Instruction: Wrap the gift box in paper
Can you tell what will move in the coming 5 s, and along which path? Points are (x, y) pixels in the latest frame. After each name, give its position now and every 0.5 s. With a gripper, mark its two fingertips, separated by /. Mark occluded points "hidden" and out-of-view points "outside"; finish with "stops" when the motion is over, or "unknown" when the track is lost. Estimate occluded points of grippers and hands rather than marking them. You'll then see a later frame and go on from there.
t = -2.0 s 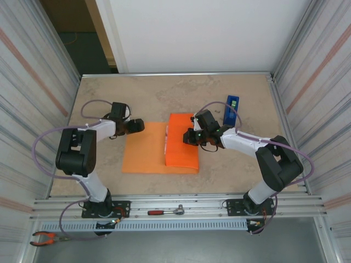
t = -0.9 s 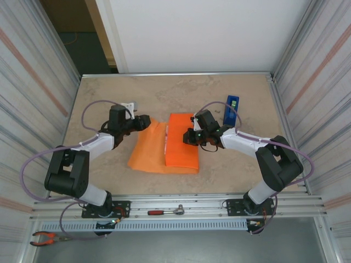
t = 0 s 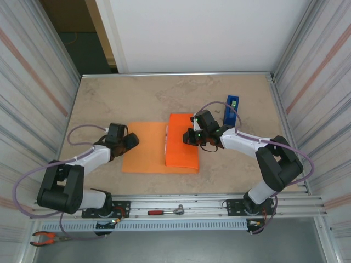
robot's left gripper: (123, 147)/(135, 140) (137, 147)/(149, 143) (143, 135)/(154, 133) (145, 125)/(154, 123) (125, 142)/(138, 134) (121, 162)/(135, 152) (123, 162)/(138, 156) (131, 160)/(145, 155) (131, 152)/(146, 148) (137, 141)/(148, 137) (130, 144)/(136, 140)

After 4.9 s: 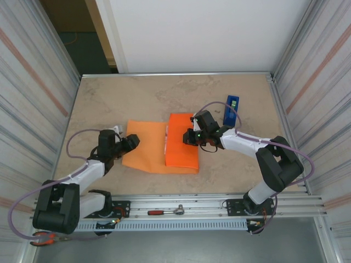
orange wrapping paper: (162, 144) (162, 144) (167, 144) (175, 144) (179, 143) (180, 143) (180, 143) (181, 143) stops
robot's left gripper: (131, 142)/(138, 138) (130, 147)/(133, 145) (137, 144)/(137, 144) (159, 141)/(159, 141) (181, 142)/(181, 141) (181, 144)/(181, 144) (181, 144)/(181, 144) (186, 140)/(186, 140) (188, 144)/(188, 144) stops
robot's right gripper: (183, 140)/(183, 140) (183, 140)/(183, 140) (183, 140)/(183, 140) (183, 140)/(183, 140) (182, 140)/(182, 140) (188, 138)/(188, 138) (189, 136)/(190, 136) (189, 137)/(189, 137) (192, 137)/(193, 137) (191, 126)/(206, 132) (185, 132)/(199, 136)

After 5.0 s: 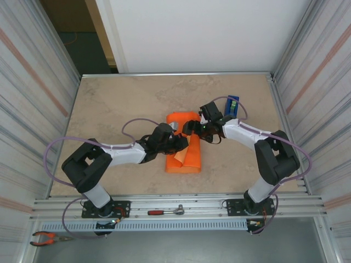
robot's left gripper: (188, 143)/(189, 143) (181, 138)/(187, 136) (161, 136)/(170, 134) (165, 139)/(174, 138) (166, 140)/(176, 140) stops
robot's right gripper: (185, 132)/(199, 136) (189, 134)/(196, 137) (189, 134)/(195, 137) (189, 135)/(195, 137) (189, 134)/(197, 137) (224, 105)/(233, 114) (237, 109)/(241, 115) (232, 111)/(235, 115) (232, 112)/(233, 114) (233, 111)/(233, 112) (234, 110)/(234, 110)

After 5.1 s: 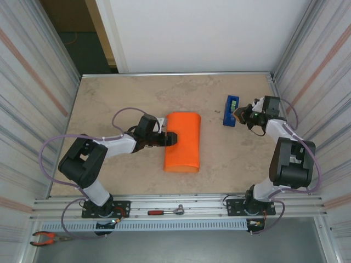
robot's right gripper: (233, 113)/(233, 113) (232, 121)/(233, 122) (231, 124)/(231, 124) (223, 127)/(223, 128) (199, 119)/(199, 119) (195, 132)/(195, 132) (196, 135)/(196, 135) (193, 134)/(196, 135) (193, 134)/(199, 135) (197, 135)/(205, 137) (203, 135)/(204, 135)

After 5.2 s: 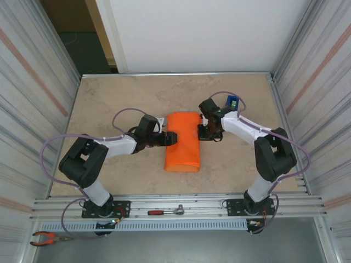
robot's left gripper: (168, 140)/(177, 139) (168, 139)/(177, 139) (168, 139)/(177, 139) (168, 139)/(177, 139) (160, 136)/(171, 135) (162, 124)/(172, 122) (163, 122)/(173, 120) (160, 118)/(171, 117) (151, 127)/(165, 127) (145, 131)/(159, 131) (143, 130)/(157, 129)
robot's right gripper: (203, 138)/(203, 138) (203, 140)/(204, 140) (196, 126)/(196, 126) (192, 131)/(192, 131) (195, 122)/(201, 125) (194, 118)/(201, 122) (185, 127)/(187, 127) (185, 120)/(194, 123) (192, 131)/(193, 132) (192, 134)/(192, 134) (195, 132)/(196, 133)

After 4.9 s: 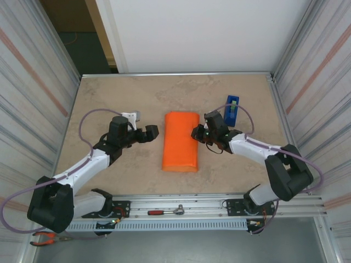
robot's left gripper: (143, 129)/(157, 129) (147, 133)/(160, 133) (152, 136)/(165, 136) (152, 150)/(165, 151) (151, 132)/(165, 131) (164, 126)/(175, 122) (169, 123)/(173, 121) (170, 120)/(170, 120) (162, 124)/(171, 121) (147, 122)/(161, 120) (151, 151)/(165, 155)
robot's right gripper: (193, 133)/(193, 133) (203, 133)/(205, 134) (198, 137)/(199, 137) (196, 134)/(210, 137) (200, 129)/(215, 136) (187, 115)/(200, 123) (187, 121)/(190, 124) (188, 124)/(189, 124) (189, 112)/(202, 121) (194, 128)/(209, 133) (187, 159)/(204, 160)

